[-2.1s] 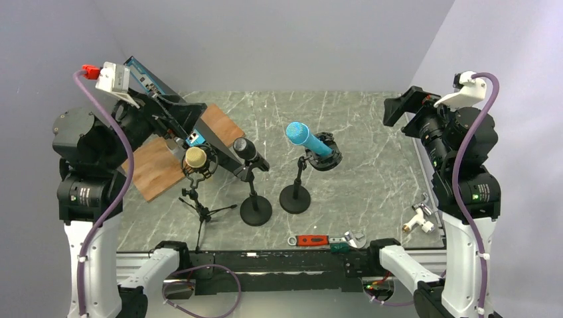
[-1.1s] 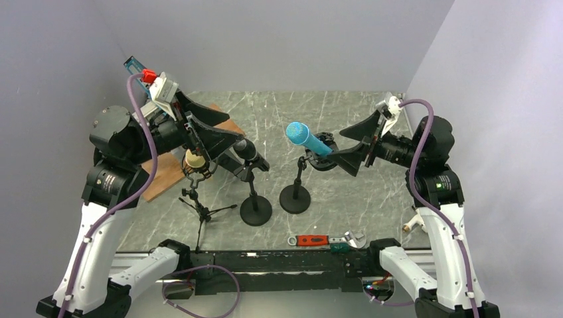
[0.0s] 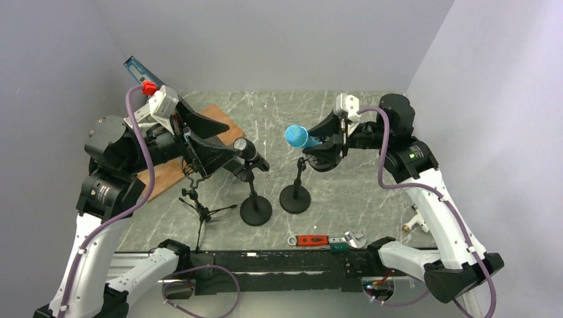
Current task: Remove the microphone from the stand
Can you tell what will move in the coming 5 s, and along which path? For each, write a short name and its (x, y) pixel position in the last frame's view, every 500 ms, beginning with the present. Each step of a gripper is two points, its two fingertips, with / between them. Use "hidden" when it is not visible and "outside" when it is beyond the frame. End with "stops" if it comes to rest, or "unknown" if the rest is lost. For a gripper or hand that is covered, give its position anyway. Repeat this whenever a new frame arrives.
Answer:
blue microphone: (307, 141) (307, 121) (310, 95) (352, 55) (363, 81) (351, 104) (344, 118) stops
robot's left gripper: (228, 127)/(240, 150) (229, 127)/(241, 149) (228, 127)/(241, 147) (224, 125)/(238, 147) (224, 127)/(239, 147) (235, 122)/(250, 138) (238, 114)/(252, 131) (245, 110)/(260, 131) (284, 125)/(298, 150) (304, 138)/(321, 163) (302, 138)/(321, 163)
robot's right gripper: (302, 150)/(304, 135) (299, 145)/(301, 133) (304, 99)/(310, 86) (349, 42)/(362, 40) (358, 66)/(369, 65) (344, 97)/(352, 96) (338, 113)/(346, 112) (332, 115)/(346, 114) (333, 108)/(356, 111) (338, 153)/(361, 162) (324, 173)/(340, 178)

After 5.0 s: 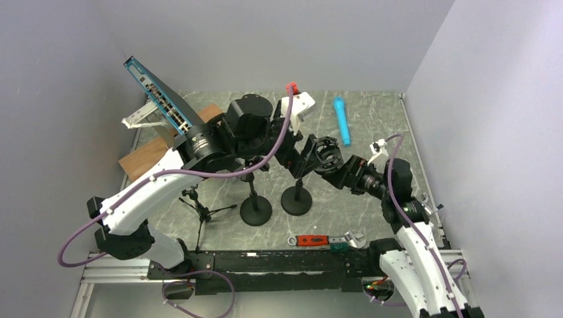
robot's left gripper: (302, 139)/(321, 163) (299, 139)/(317, 162) (298, 141)/(305, 149) (301, 150)/(306, 156) (306, 157)/(309, 161) (304, 159)/(307, 162) (304, 161)/(307, 164) (302, 162)/(305, 165) (290, 157)/(303, 171) (295, 149)/(306, 163) (299, 159)/(301, 163)
robot's right gripper: (324, 174)/(339, 179) (324, 179)/(336, 175) (332, 170)/(347, 164) (332, 169)/(347, 163) (332, 169)/(347, 163) (332, 169)/(348, 163) (332, 166)/(348, 165) (331, 163)/(347, 166) (326, 161)/(341, 163) (319, 163)/(333, 165) (317, 163)/(332, 164)

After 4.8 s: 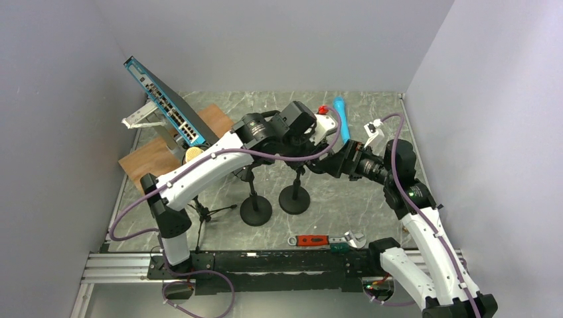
robot's left gripper: (299, 158)/(302, 163) (301, 161)/(303, 164) (298, 170)/(300, 172) (297, 173)/(299, 175) (293, 156)/(308, 176) (284, 134)/(302, 158) (249, 129)/(272, 154) (220, 134)/(247, 157) (188, 151)/(214, 171) (193, 178)/(213, 197) (209, 187)/(228, 207)
robot's right gripper: (317, 163)/(332, 165) (316, 163)/(331, 164) (316, 164)/(331, 167) (317, 166)/(333, 170) (316, 168)/(332, 173) (308, 170)/(321, 176) (299, 184)/(314, 188) (301, 192)/(314, 186) (289, 171)/(299, 150) (246, 167)/(257, 136) (231, 169)/(242, 139)

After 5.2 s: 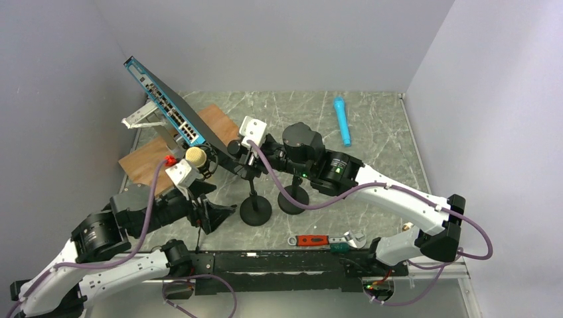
black microphone: (246, 153) (246, 153) (246, 153) (246, 153) (246, 153) (249, 145) (277, 121) (336, 103) (356, 99) hidden (358, 131)
robot's left gripper: (216, 187)/(234, 208) (225, 173)/(243, 195) (234, 163)/(252, 182) (234, 162)/(250, 176) (238, 164)/(251, 176) (242, 168)/(248, 173) (243, 168)/(250, 174) (242, 165)/(256, 175) (237, 164)/(259, 184) (235, 152)/(256, 176) (229, 146)/(251, 173)
robot's right gripper: (235, 158)/(241, 143) (235, 158)/(242, 142) (235, 158)/(241, 142) (234, 159)/(241, 143) (234, 159)/(240, 143) (234, 153)/(242, 138) (254, 112)/(269, 99) (328, 85)/(348, 79) (352, 76)/(369, 73) (344, 99)/(356, 96) (350, 114)/(361, 114)

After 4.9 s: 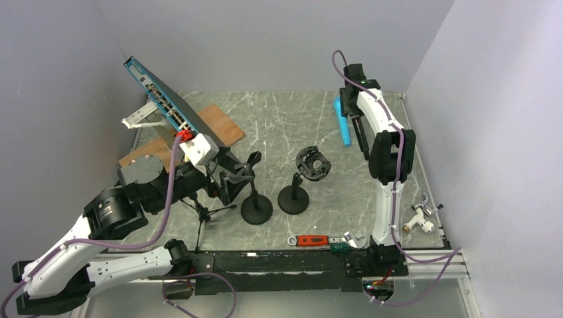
blue microphone: (342, 120) (342, 120) (333, 122) (320, 124) stops
robot's left gripper: (231, 149)/(252, 175) (227, 144)/(249, 171) (220, 142)/(245, 167) (219, 141)/(245, 163) (215, 149)/(242, 165) (232, 148)/(245, 156) (241, 151)/(251, 158) (245, 154)/(251, 159) (241, 151)/(249, 157) (246, 154)/(250, 157) (251, 157)/(253, 159)
robot's right gripper: (349, 117)/(360, 116) (348, 118)/(358, 118) (341, 112)/(355, 114) (337, 109)/(357, 112) (336, 98)/(360, 103) (317, 115)/(337, 115) (313, 124)/(332, 124) (311, 124)/(330, 125) stops

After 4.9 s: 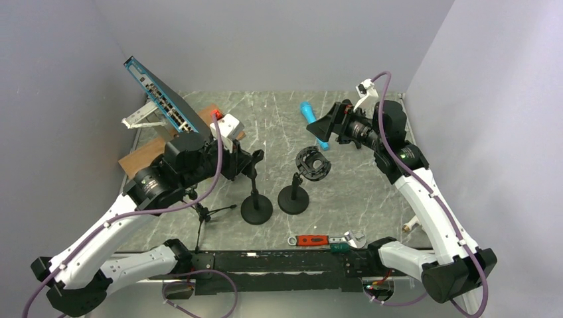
cream microphone: hidden hidden hidden (196, 159) (196, 159) (196, 159) (196, 159) (196, 159) (197, 159) (201, 159) (188, 150)
robot's left gripper: (250, 157)/(252, 158) (261, 162)/(263, 163) (254, 161)/(256, 162) (246, 184)/(248, 185) (243, 183)/(250, 186) (234, 163)/(255, 176) (175, 149)/(200, 165) (167, 160)/(199, 167) (191, 155)/(207, 159) (191, 154)/(205, 157) (173, 140)/(187, 145)
robot's right gripper: (308, 126)/(328, 126) (307, 130)/(326, 130) (305, 132)/(325, 132) (296, 137)/(316, 135) (279, 146)/(298, 139) (268, 162)/(287, 149) (251, 178)/(268, 160) (247, 174)/(266, 156) (251, 171)/(271, 154) stops

